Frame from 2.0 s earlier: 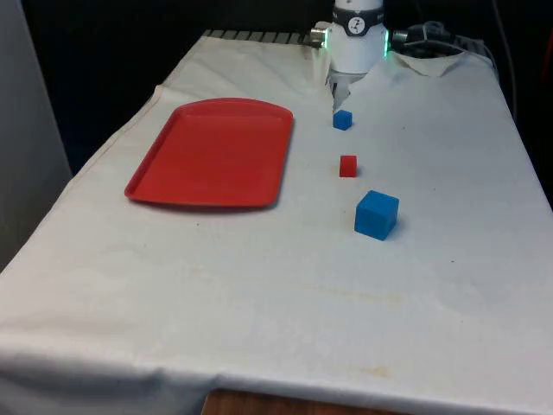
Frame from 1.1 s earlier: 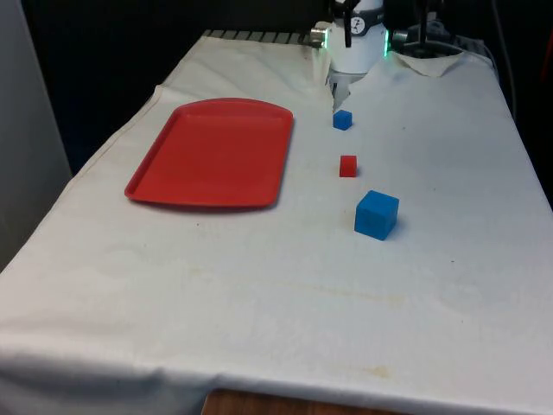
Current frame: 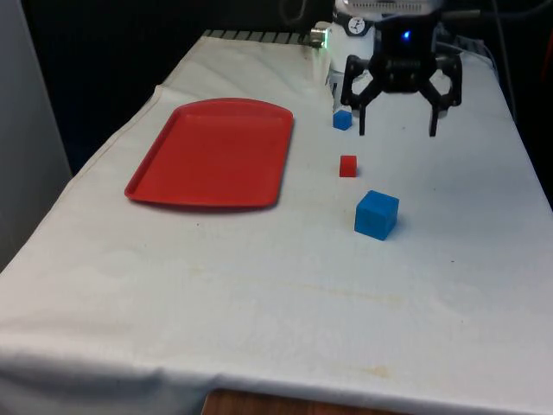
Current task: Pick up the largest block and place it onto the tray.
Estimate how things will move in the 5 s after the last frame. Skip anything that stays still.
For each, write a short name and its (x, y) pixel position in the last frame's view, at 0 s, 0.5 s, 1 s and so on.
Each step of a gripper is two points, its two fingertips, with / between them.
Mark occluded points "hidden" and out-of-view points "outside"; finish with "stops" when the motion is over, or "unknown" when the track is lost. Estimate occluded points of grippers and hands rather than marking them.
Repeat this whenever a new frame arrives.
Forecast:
large blue block: (377, 214) (377, 214) (377, 214) (377, 214) (377, 214) (377, 214) (377, 215) (377, 213) (379, 197) (380, 178) (376, 159)
black robot gripper: (362, 134)/(432, 135) (363, 156)/(432, 158) (359, 173)/(426, 178) (355, 188)/(420, 196) (350, 199)/(413, 210) (347, 207)/(407, 221) (351, 210)/(402, 223) (358, 212)/(395, 221) (360, 196)/(398, 204) (360, 177)/(399, 186) (355, 158)/(395, 167)

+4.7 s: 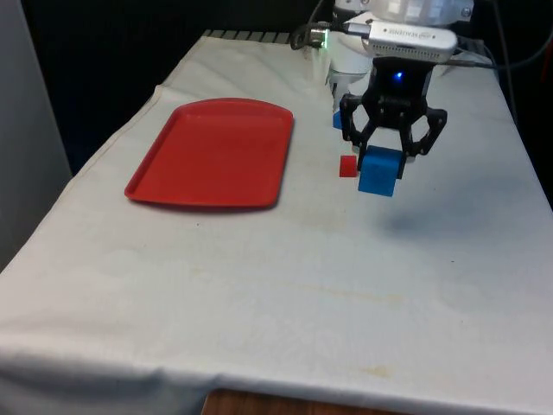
large blue block: (380, 170) (373, 151) (366, 133) (339, 127) (307, 125) (277, 122) (255, 121) (238, 128) (220, 131) (208, 138) (210, 148)
black robot gripper: (359, 169)/(399, 178) (352, 150)/(393, 159) (345, 131)/(386, 140) (319, 125)/(358, 134) (288, 123)/(325, 132) (258, 121)/(294, 130) (237, 119)/(271, 129) (221, 125)/(254, 135) (204, 128)/(235, 138) (192, 133)/(223, 144) (194, 142)/(224, 152)

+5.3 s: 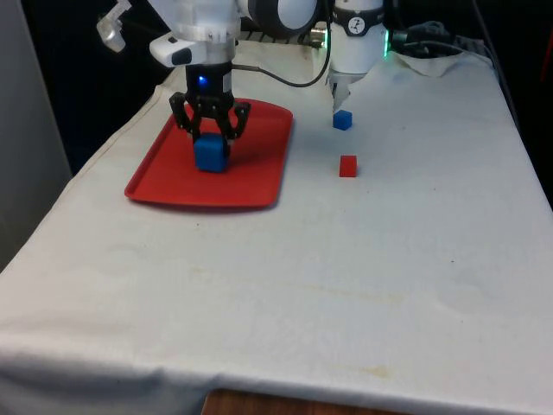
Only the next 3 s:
black robot gripper: (196, 146)/(226, 156) (190, 140)/(229, 149) (184, 135)/(231, 143) (178, 123)/(230, 131) (175, 109)/(228, 116) (173, 95)/(229, 103) (177, 88)/(236, 97)

